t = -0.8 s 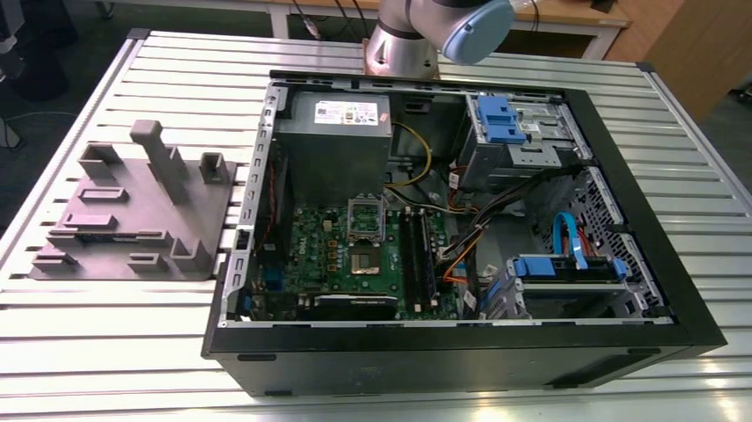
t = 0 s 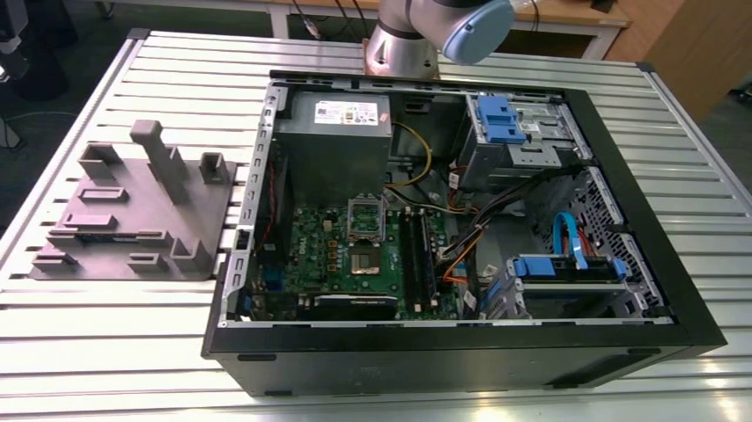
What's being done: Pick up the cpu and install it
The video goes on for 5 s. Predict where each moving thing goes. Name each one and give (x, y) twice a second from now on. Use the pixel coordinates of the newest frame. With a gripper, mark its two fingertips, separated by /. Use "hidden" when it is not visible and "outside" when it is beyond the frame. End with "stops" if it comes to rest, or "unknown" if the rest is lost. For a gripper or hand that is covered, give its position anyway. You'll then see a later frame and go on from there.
gripper: (20, 82)/outside (22, 82)/outside (24, 82)/outside (27, 83)/outside (32, 83)/outside (34, 83)/outside (35, 83)/outside stops

